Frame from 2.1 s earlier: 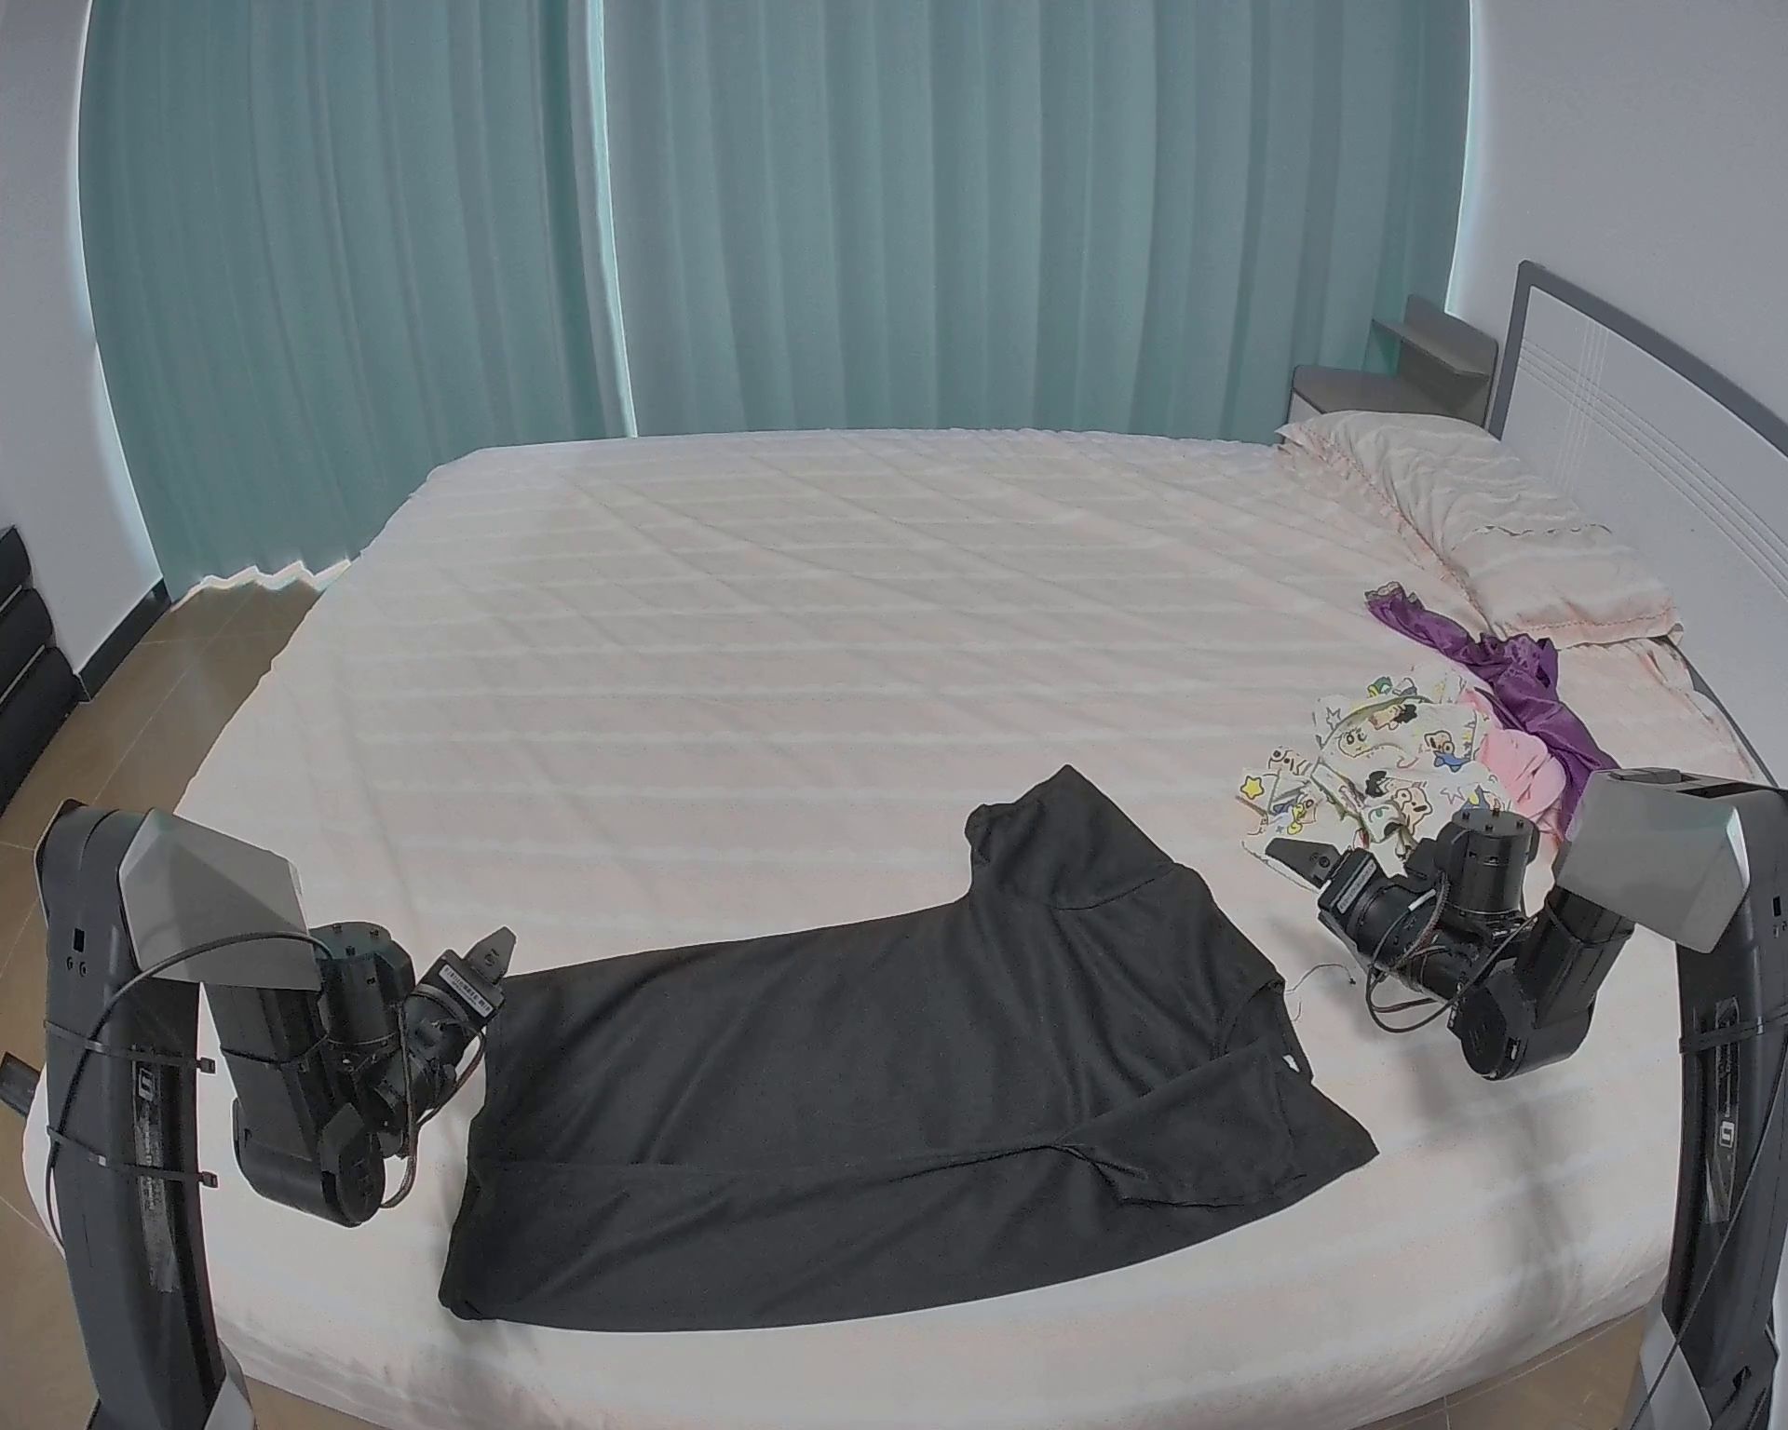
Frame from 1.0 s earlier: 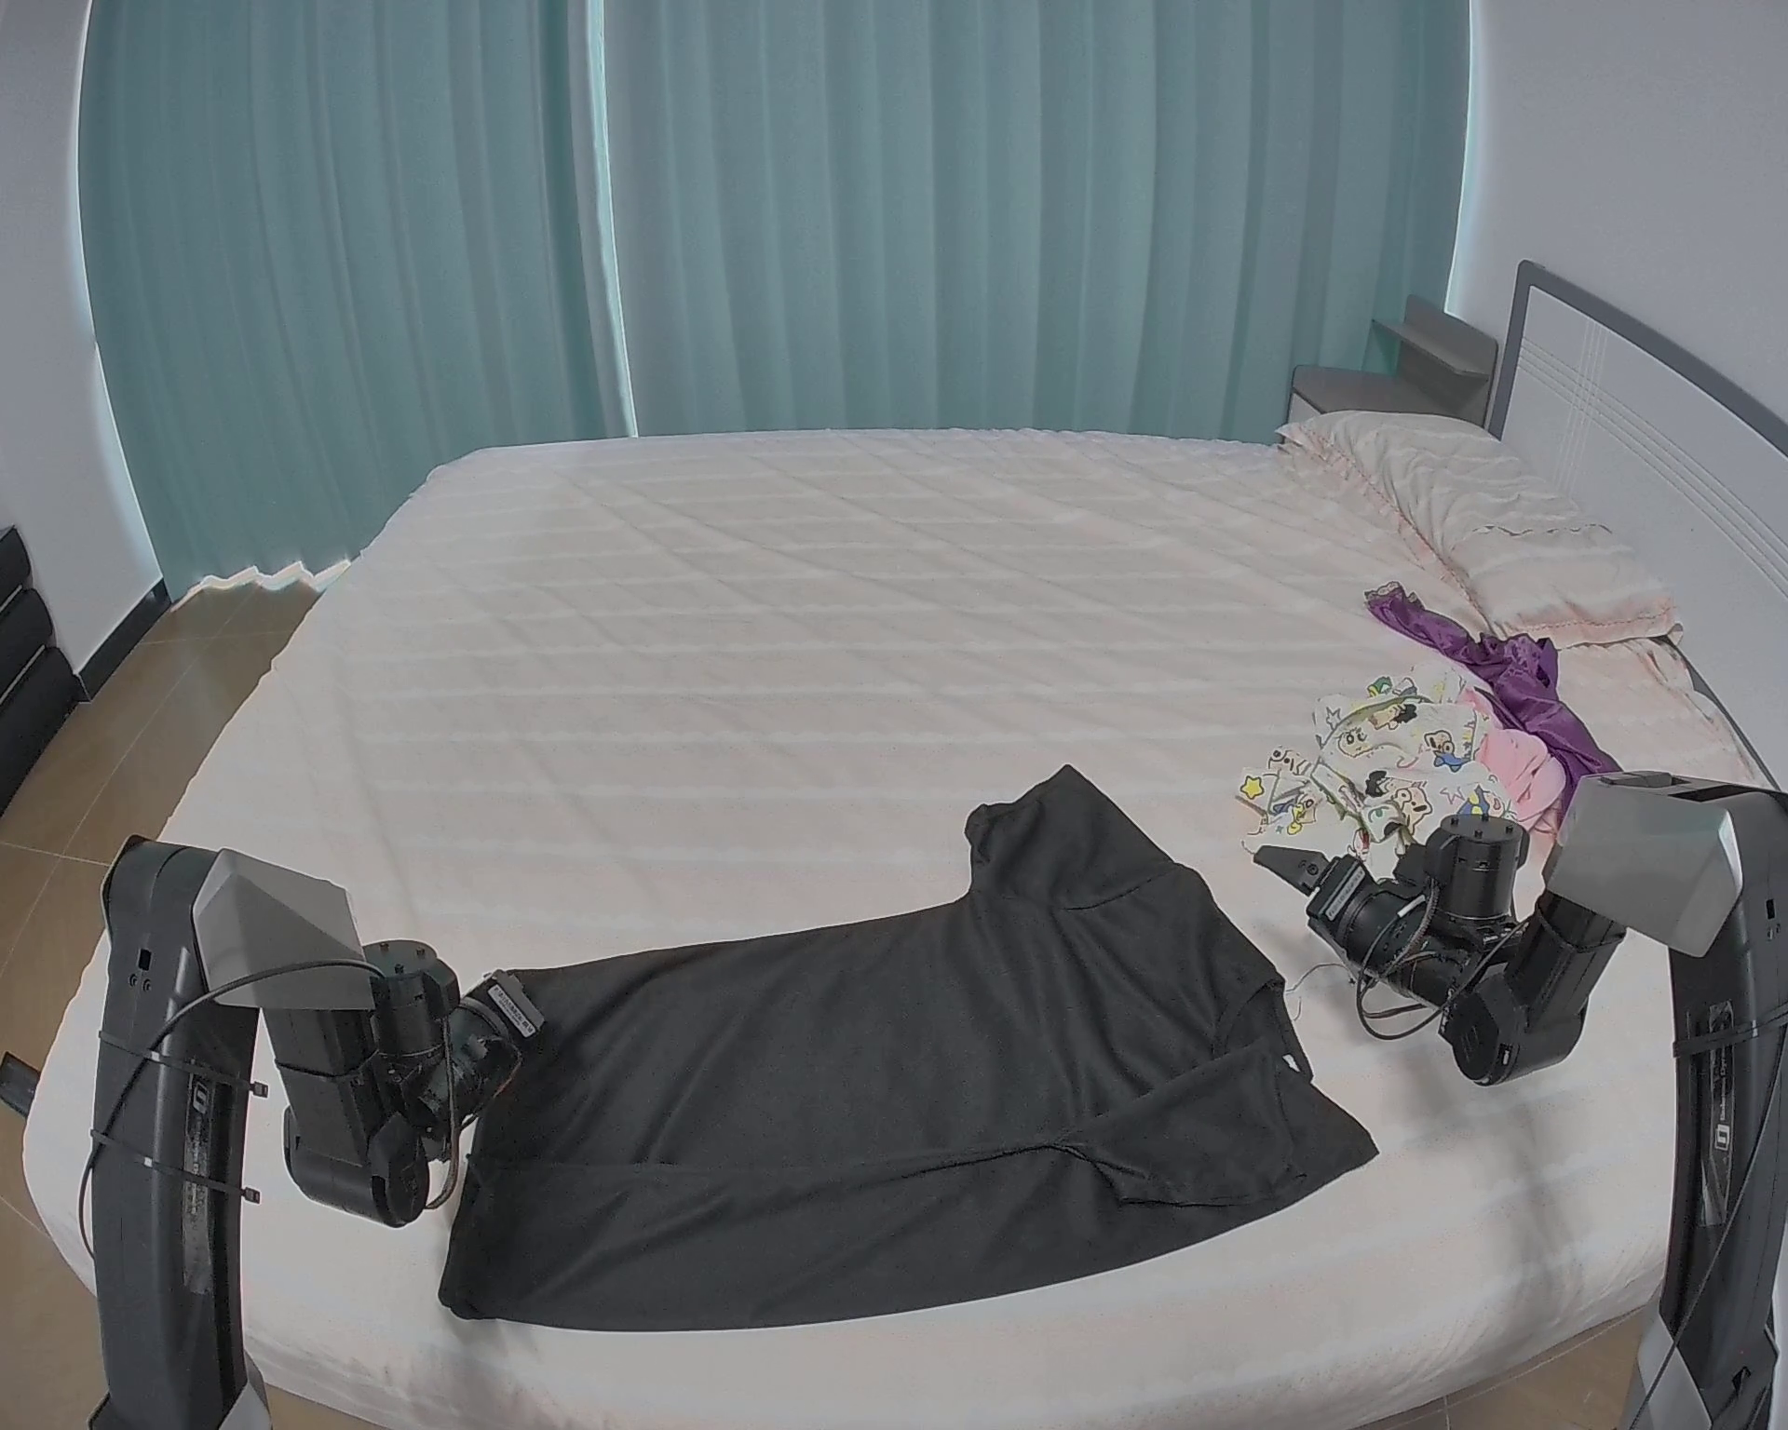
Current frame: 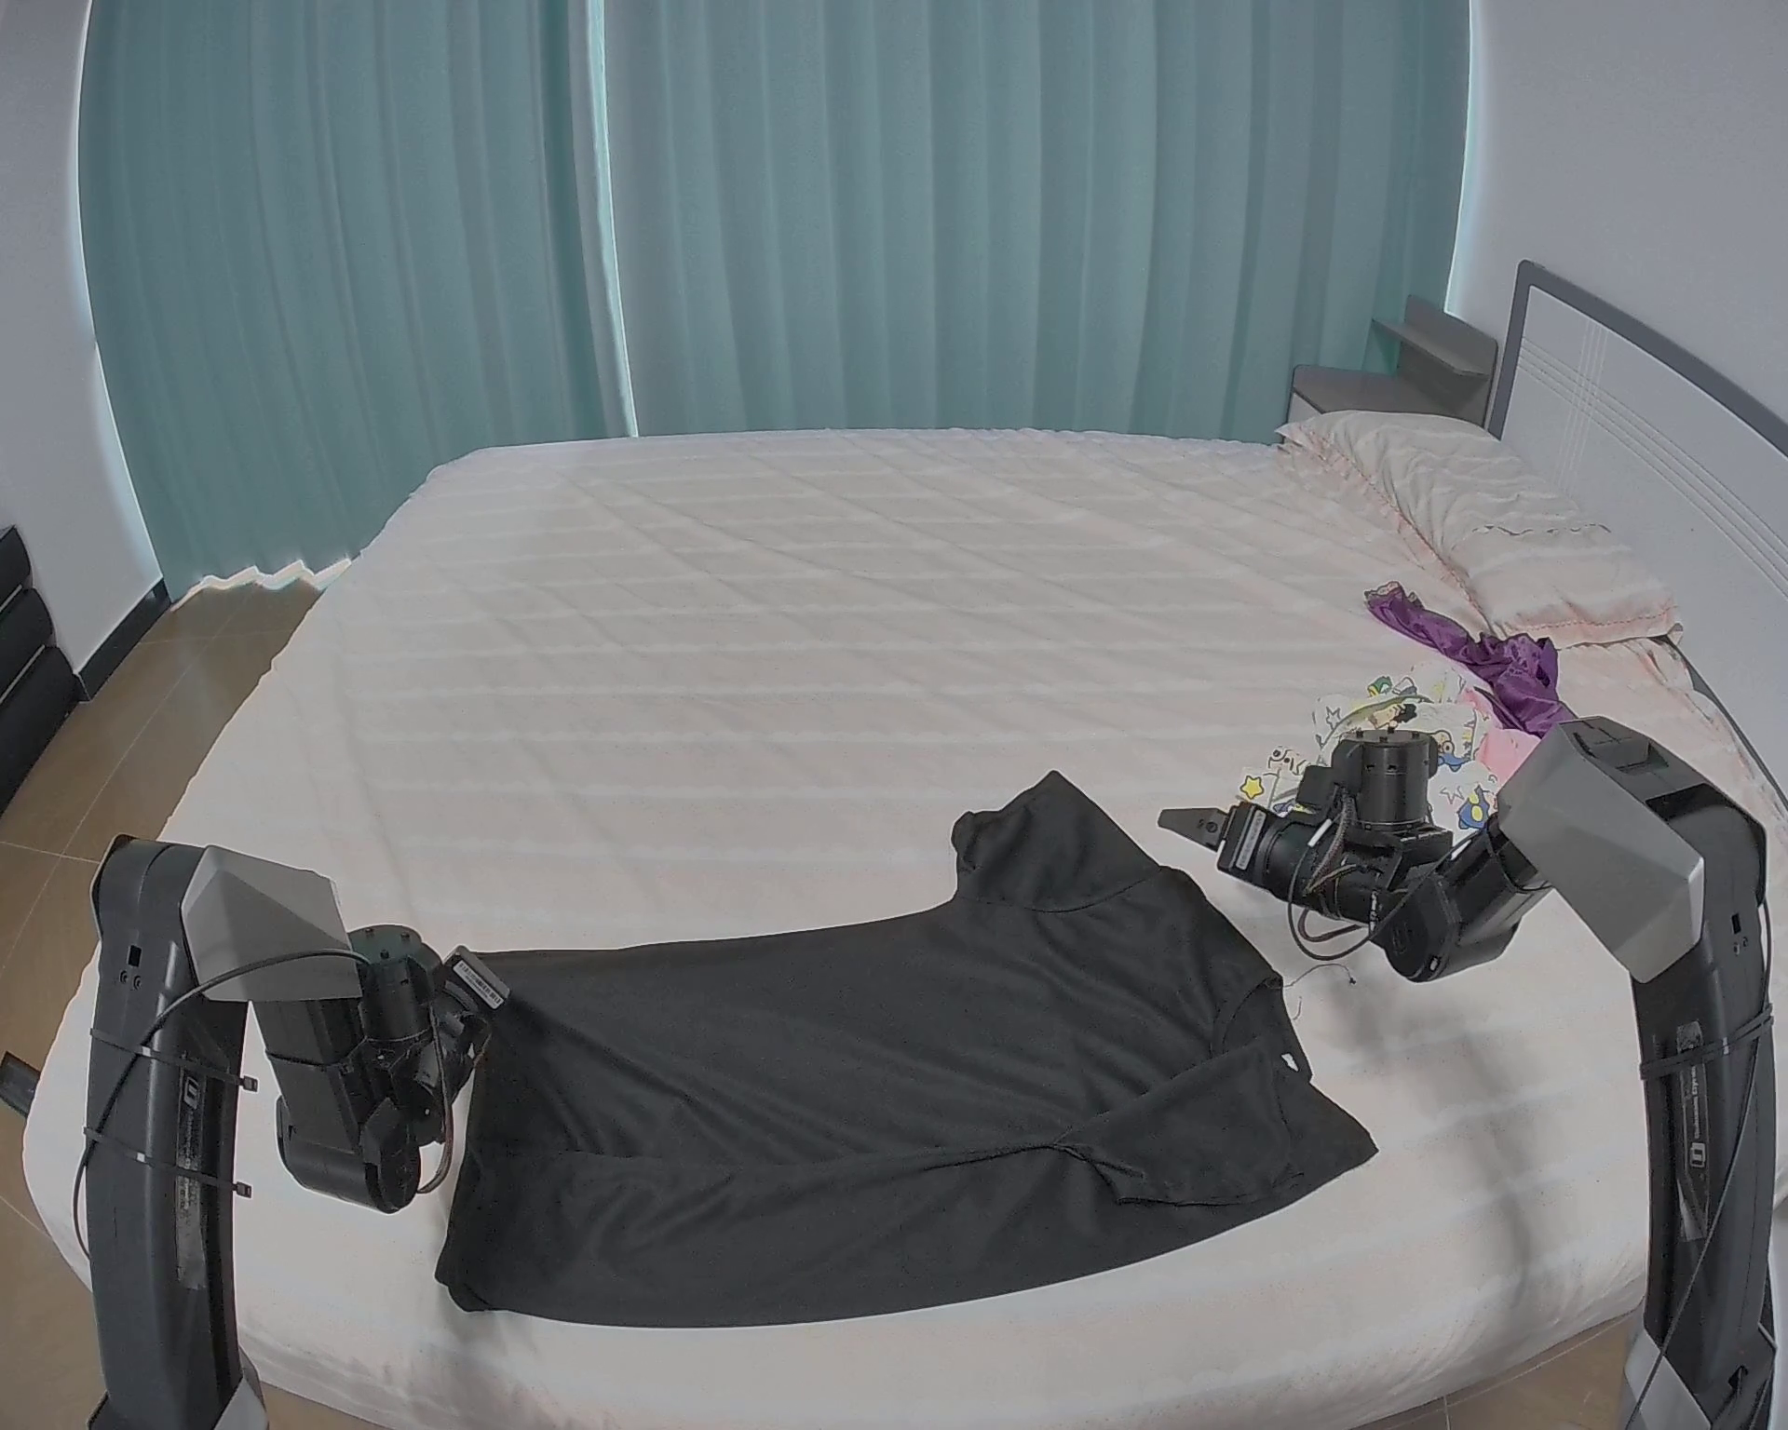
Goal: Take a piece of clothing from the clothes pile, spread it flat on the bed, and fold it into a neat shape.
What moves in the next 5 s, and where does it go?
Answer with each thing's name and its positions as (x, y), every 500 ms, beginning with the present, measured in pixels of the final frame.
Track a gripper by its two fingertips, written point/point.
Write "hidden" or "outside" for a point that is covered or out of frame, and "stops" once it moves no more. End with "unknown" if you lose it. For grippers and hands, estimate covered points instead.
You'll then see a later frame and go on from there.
black T-shirt: (897, 1081) (897, 1081) (896, 1080) (893, 1076) (891, 1072) (893, 1070) (894, 1074) (894, 1099) (894, 1124) (894, 1132) (894, 1140)
robot's left gripper: (457, 968)/(461, 964) (460, 979)/(464, 975) (462, 982)/(466, 978) (454, 971)/(458, 968) (438, 955)/(442, 951) (435, 964)/(440, 960) (435, 966)/(439, 962) (440, 992)/(445, 989) (442, 1047)/(447, 1045) (455, 1118)/(460, 1117) (405, 1141)/(512, 1128)
robot's right gripper: (1165, 817)/(1240, 854) (1090, 838)/(1167, 867) (1125, 849)/(1130, 851) (1155, 818)/(1158, 820) (1181, 810)/(1185, 812) (1207, 799)/(1211, 801) (1221, 807)/(1225, 809) (1237, 853)/(1241, 855) (1254, 943)/(1259, 943) (1262, 1019)/(1267, 1018) (1225, 1007)/(1314, 1006)

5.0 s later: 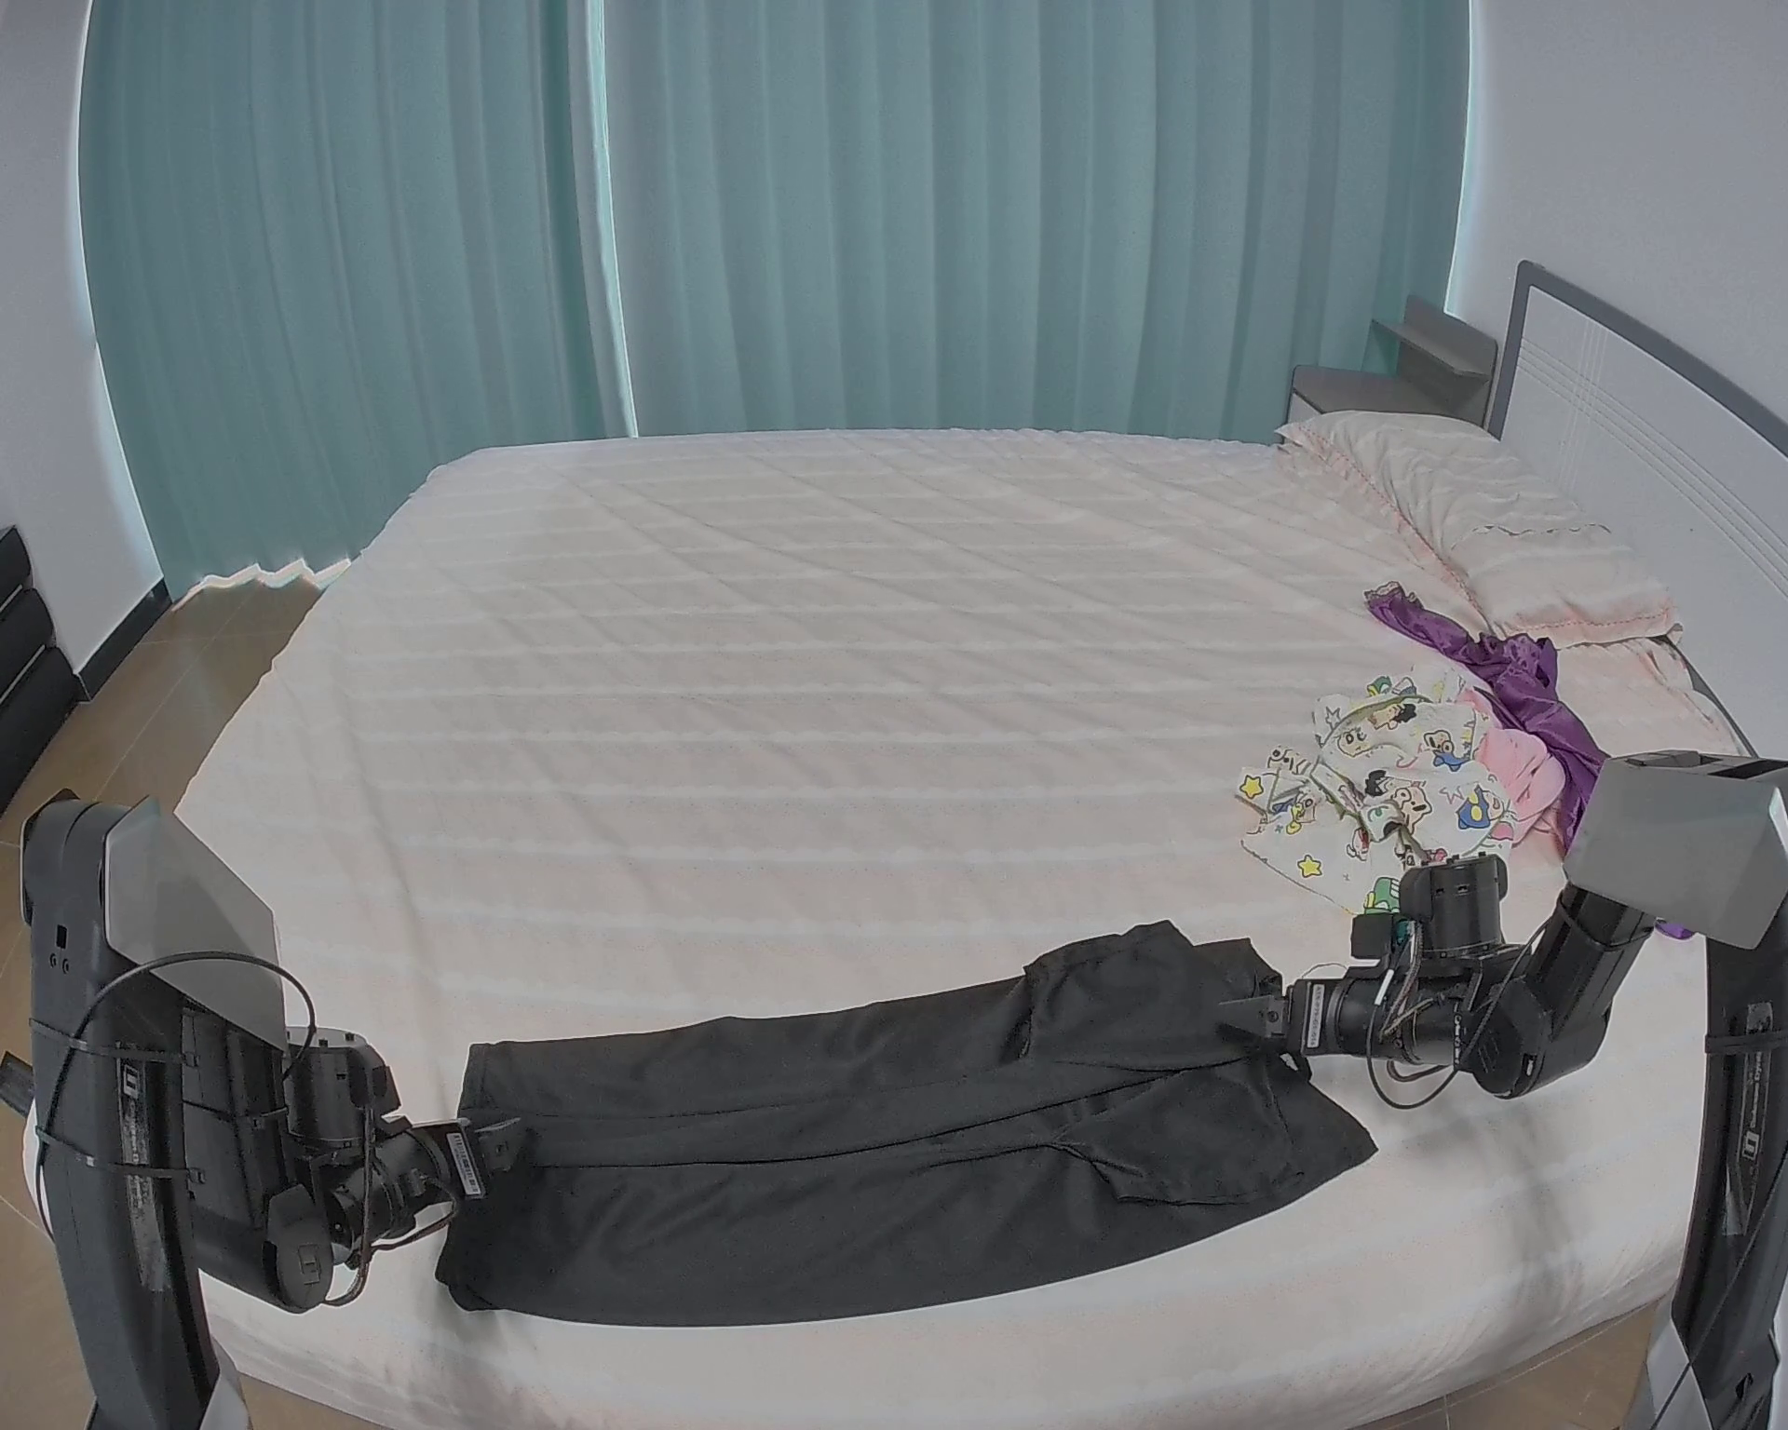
black T-shirt: (894, 1140) (894, 1140) (894, 1140) (894, 1141) (894, 1142) (894, 1135) (894, 1102) (894, 1083) stops
robot's left gripper: (405, 1141)/(512, 1128) (367, 1085)/(462, 1045) (442, 1165)/(509, 1089) (466, 1190)/(534, 1114) (468, 1196)/(536, 1121) (468, 1197)/(536, 1123) (450, 1195)/(521, 1120) (438, 1211)/(523, 1147) (464, 1199)/(477, 1191) (450, 1226)/(457, 1224) (426, 1238)/(484, 1217)
robot's right gripper: (1225, 1007)/(1314, 1006) (1198, 918)/(1273, 959) (1159, 933)/(1230, 967) (1203, 985)/(1207, 986) (1233, 1005)/(1237, 1007) (1215, 975)/(1286, 1005) (1233, 942)/(1298, 984) stops

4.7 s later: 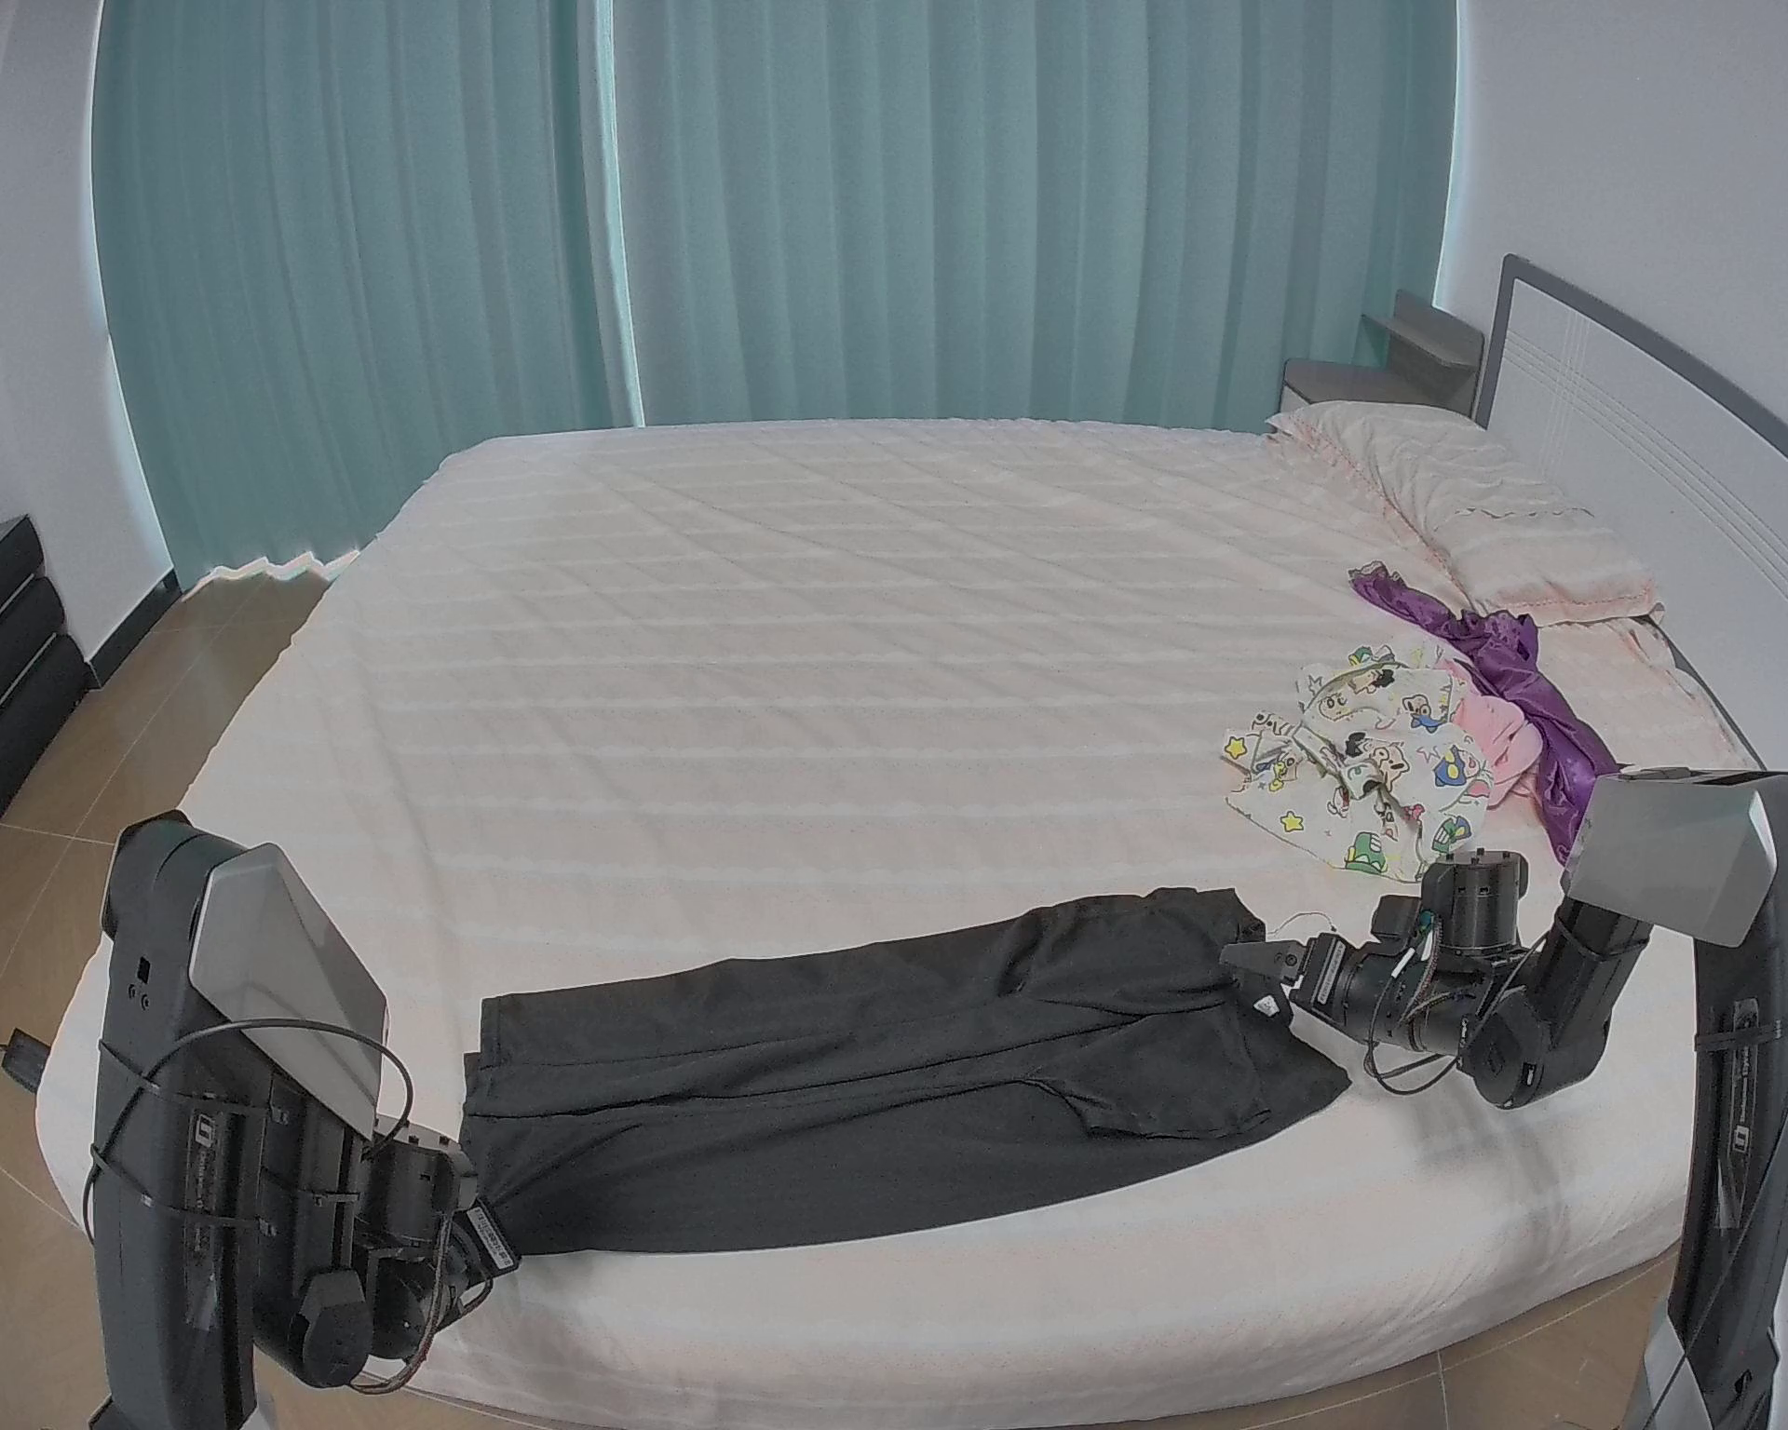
black T-shirt: (886, 1081) (881, 1085) (876, 1088) (875, 1143) (894, 1176) (919, 1184) (919, 1186) (919, 1187) (917, 1185) (917, 1177) (918, 1160)
robot's left gripper: (452, 1230)/(459, 1227) (393, 1226)/(500, 1186) (352, 1141)/(449, 1083) (360, 1129)/(454, 1068) (384, 1124)/(474, 1062) (456, 1069)/(539, 1009) (487, 1092)/(571, 1038) (522, 1098)/(535, 1090) (493, 1073)/(499, 1070) (459, 1094)/(533, 1045) (453, 1092)/(531, 1028)

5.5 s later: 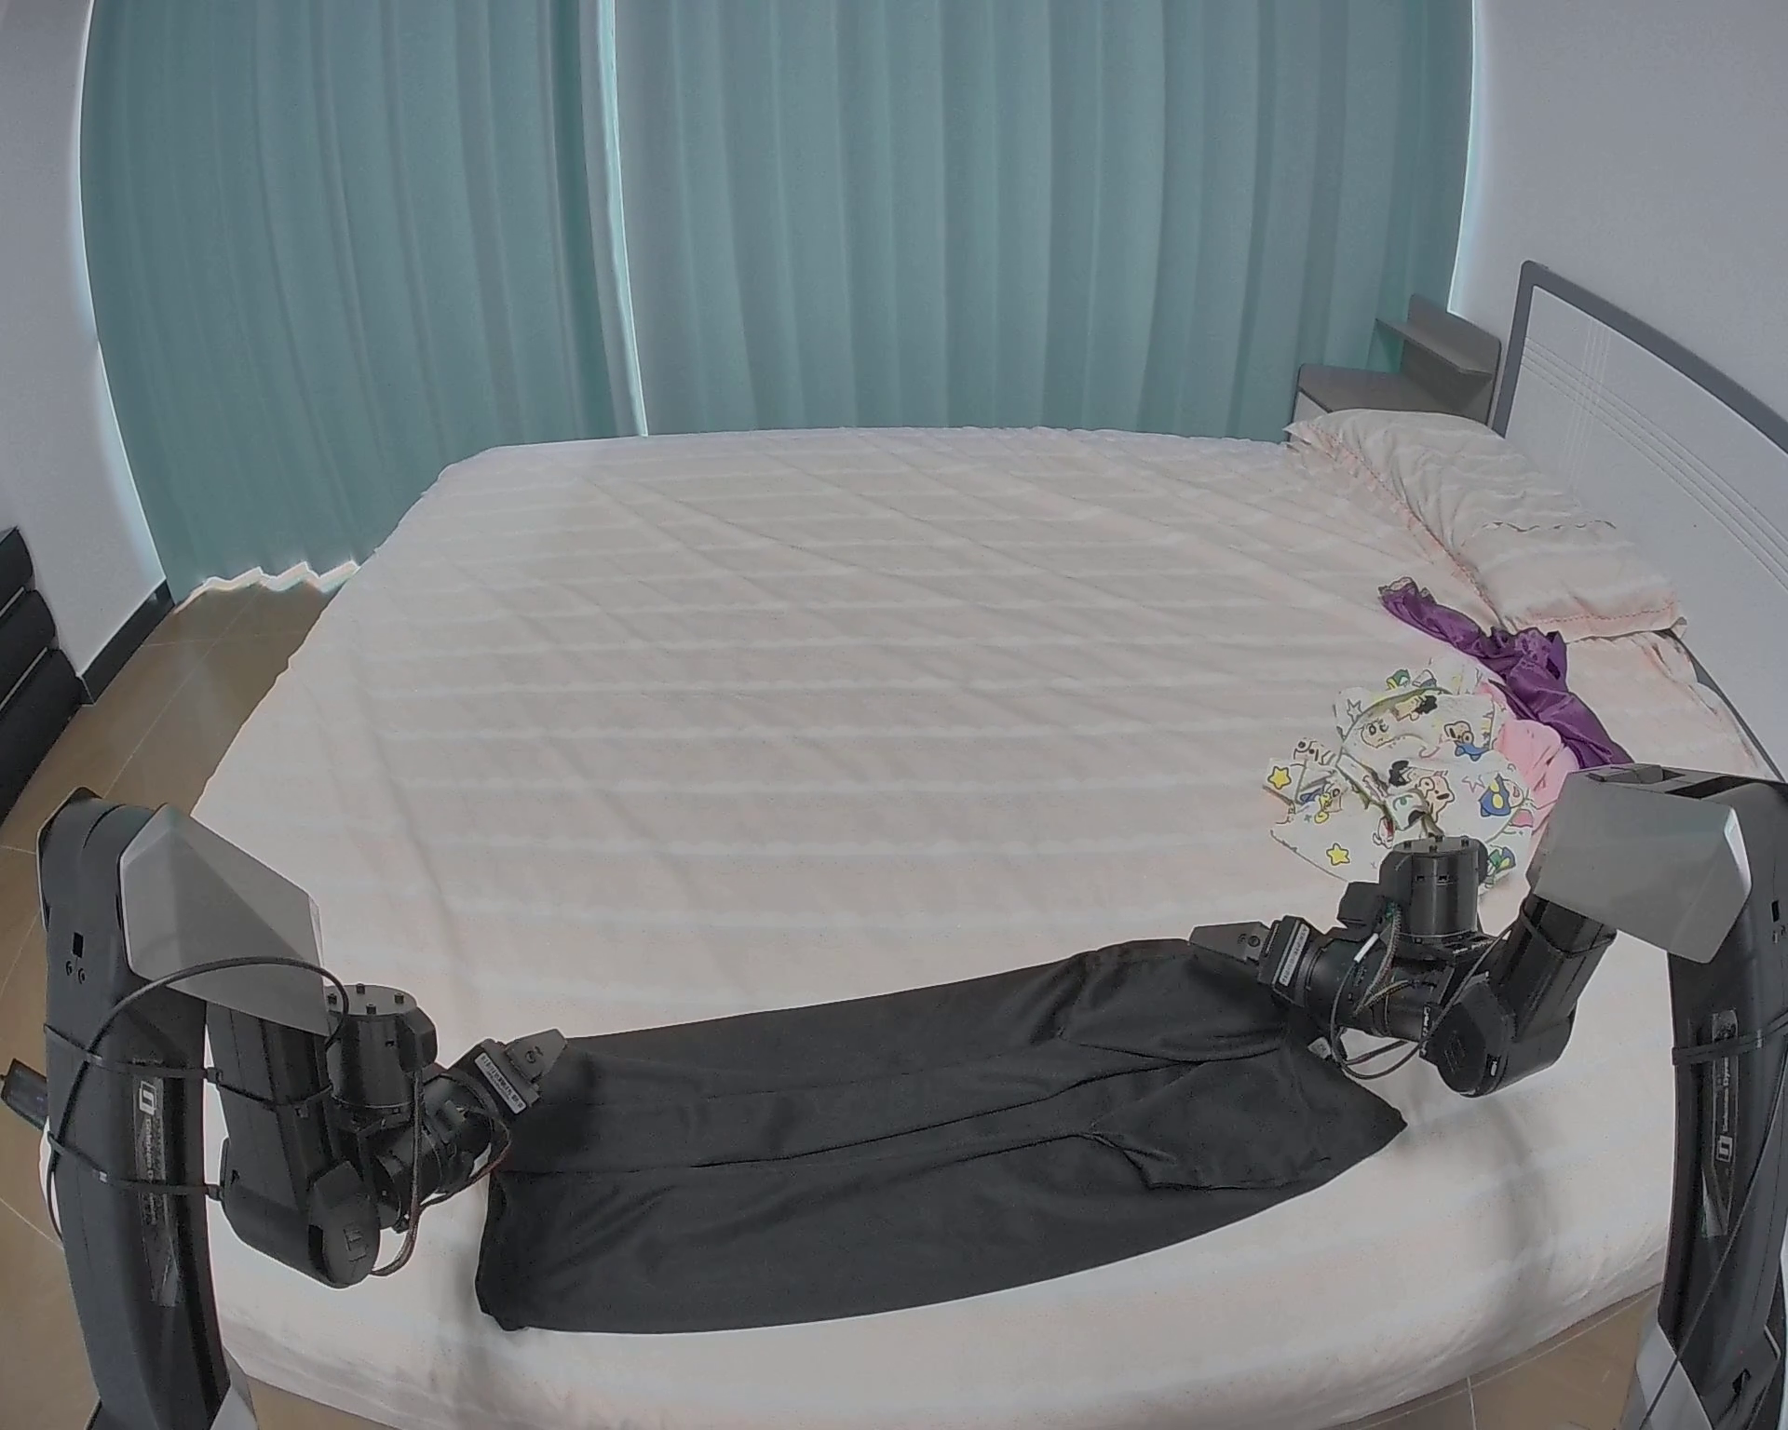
robot's right gripper: (1197, 933)/(1265, 978) (1244, 1007)/(1251, 1010) (1250, 1009)/(1277, 1020) (1202, 901)/(1287, 937) (1094, 926)/(1199, 937) (1075, 955)/(1151, 953) (1094, 942)/(1099, 942) (1034, 931)/(1137, 929) (1130, 867)/(1225, 899) (1155, 899)/(1240, 946) (1180, 899)/(1261, 951)

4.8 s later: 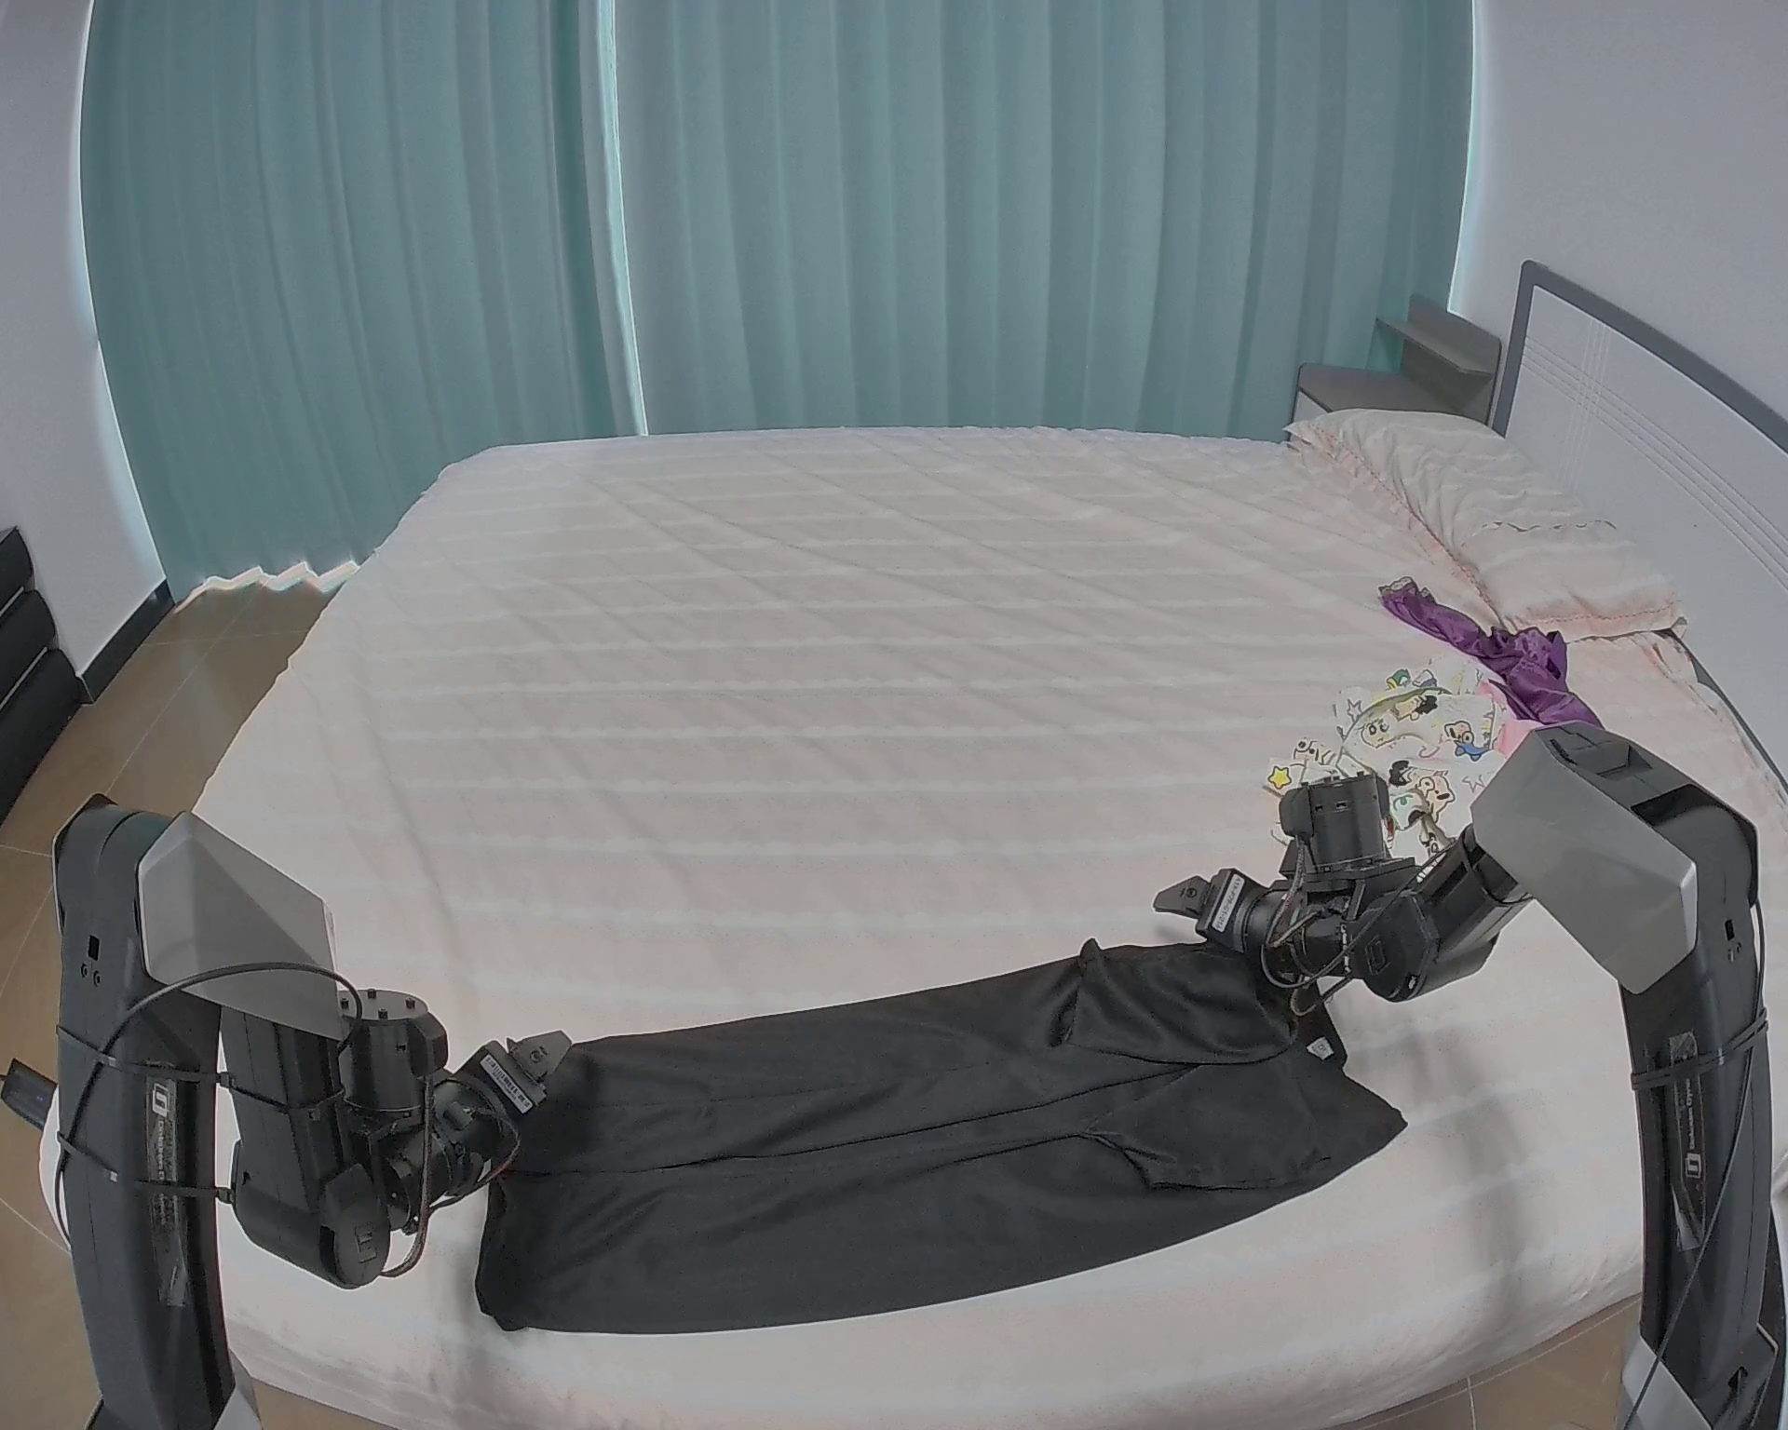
black T-shirt: (922, 1140) (922, 1140) (924, 1137) (925, 1137) (922, 1132) (916, 1079) (911, 1036) stops
robot's left gripper: (489, 1110)/(563, 1041) (489, 1110)/(563, 1041) (489, 1110)/(563, 1041) (489, 1111)/(564, 1042) (476, 1100)/(551, 1029) (468, 1087)/(542, 1014) (487, 1021)/(562, 947) (513, 946)/(597, 882) (517, 983)/(604, 927) (533, 991)/(538, 987) (517, 1013)/(522, 1010)
robot's right gripper: (1167, 899)/(1250, 948) (1179, 905)/(1253, 960) (1226, 923)/(1230, 927) (1214, 903)/(1265, 955) (1229, 911)/(1301, 983) (1238, 926)/(1306, 1001) (1235, 919)/(1302, 994) (1230, 928)/(1296, 1001) stops

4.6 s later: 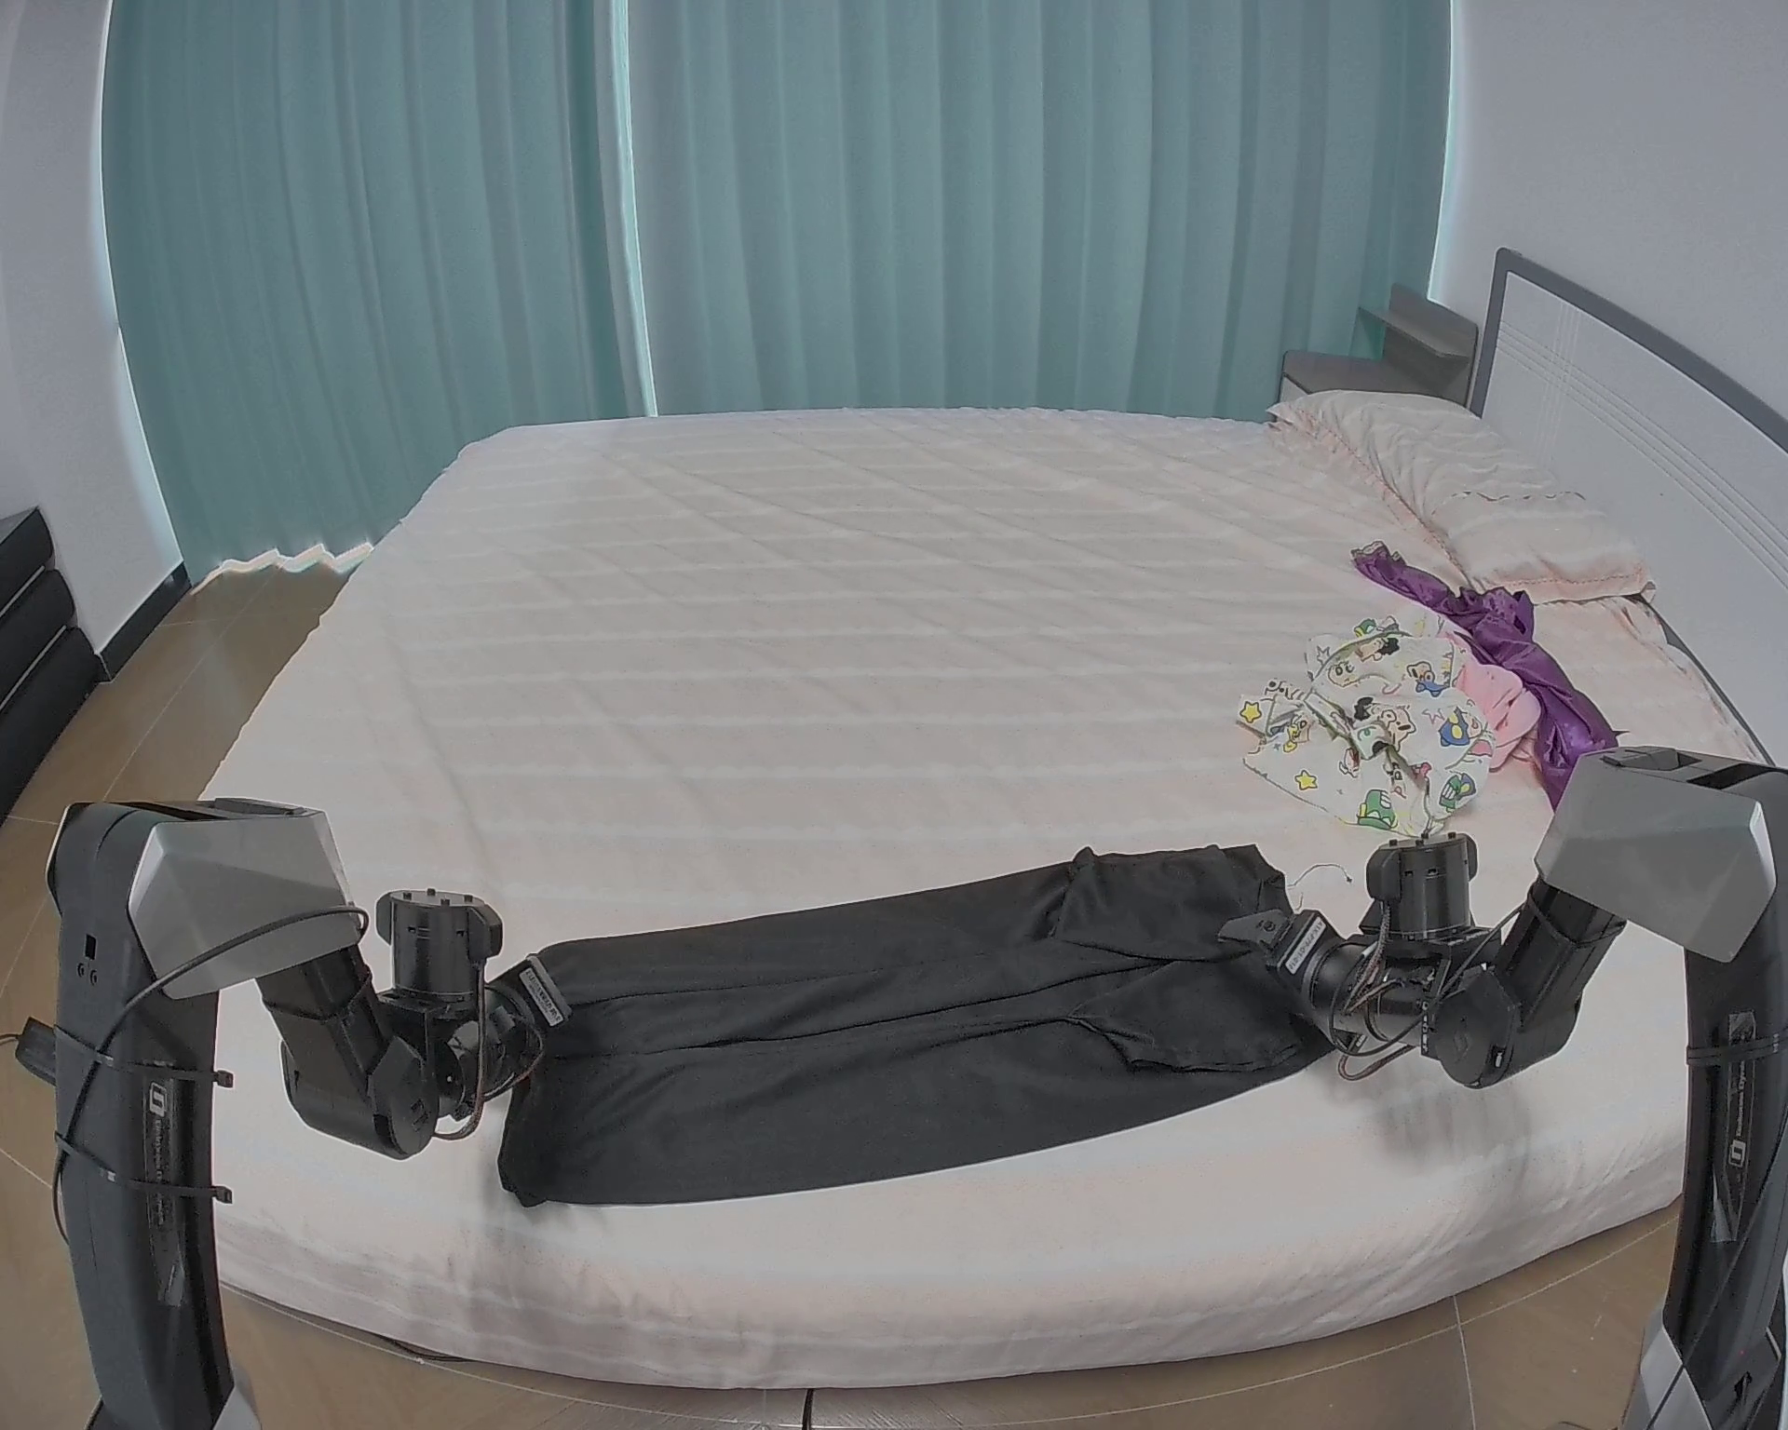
black T-shirt: (911, 1033) (911, 1033) (908, 1033) (908, 1033) (908, 1033) (908, 1033) (908, 1033) (908, 1033) (908, 1033) (908, 1039) (916, 1123)
robot's left gripper: (529, 999)/(534, 996) (513, 1010)/(519, 1007) (498, 999)/(514, 989) (455, 1030)/(536, 958) (481, 1101)/(553, 1013) (498, 1138)/(575, 1054) (503, 1139)/(579, 1056) (509, 1131)/(581, 1045) (498, 1080)/(564, 991) (498, 1077)/(561, 986) (497, 1063)/(565, 976)
robot's right gripper: (1228, 931)/(1295, 1004) (1228, 933)/(1295, 1006) (1228, 931)/(1295, 1004) (1250, 895)/(1314, 973) (1260, 901)/(1322, 986) (1257, 924)/(1309, 1016) (1338, 892)/(1391, 974) (1292, 915)/(1355, 972) (1307, 878)/(1352, 957) stops

